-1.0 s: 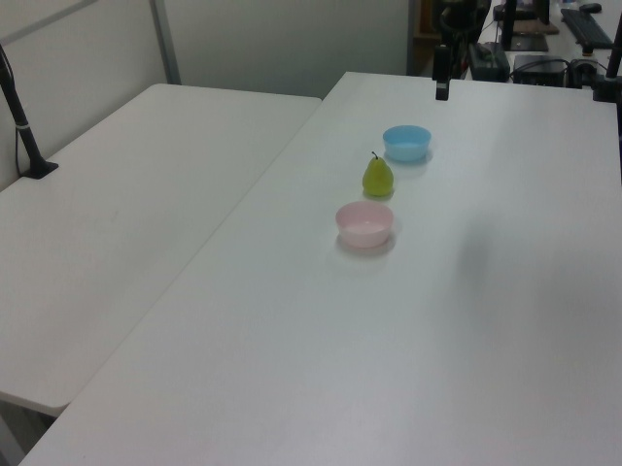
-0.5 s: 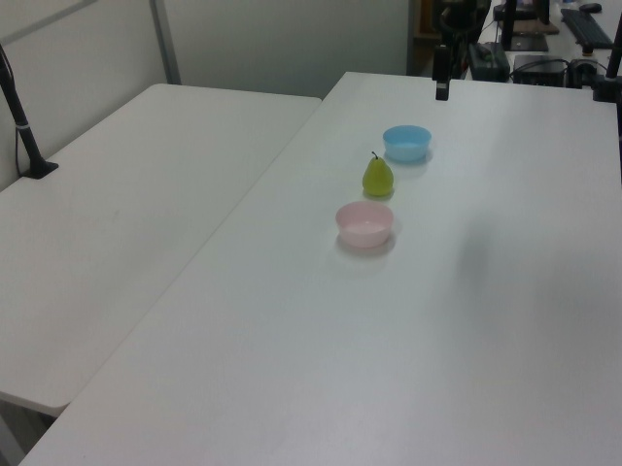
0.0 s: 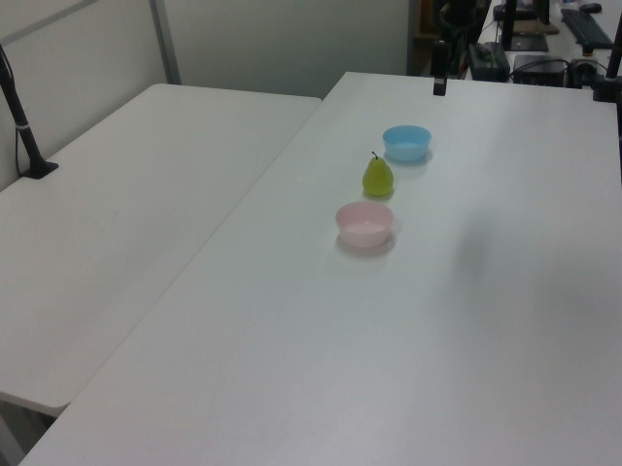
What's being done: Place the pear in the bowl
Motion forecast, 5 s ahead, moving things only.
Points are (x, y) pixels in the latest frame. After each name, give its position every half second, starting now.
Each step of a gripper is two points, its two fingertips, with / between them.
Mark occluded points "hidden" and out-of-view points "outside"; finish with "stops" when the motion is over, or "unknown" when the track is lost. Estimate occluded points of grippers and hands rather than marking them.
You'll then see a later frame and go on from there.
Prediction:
green pear: (378, 178) (378, 178) (378, 178) (378, 178) (377, 179) (377, 176) (385, 131) (382, 121) (375, 154) (374, 190) (365, 208)
gripper: (452, 75)/(440, 95) (420, 88)/(406, 108) (391, 131)/(376, 152) (385, 159)/(372, 181) (381, 168)/(369, 190) (379, 169)/(370, 188) (389, 125)/(378, 144) (386, 110)/(375, 129) (379, 144)/(367, 164) (377, 180)/(366, 202) (367, 199)/(356, 220)

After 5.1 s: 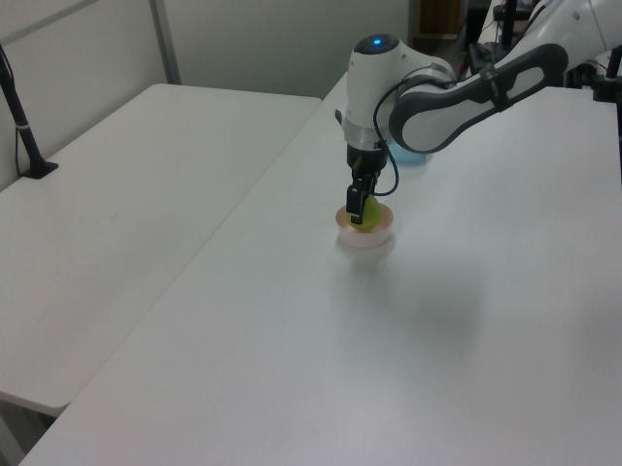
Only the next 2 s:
gripper: (367, 201)/(356, 222) (370, 198)/(356, 224) (376, 162)/(360, 186) (423, 102)/(405, 125) (451, 73)/(433, 90)

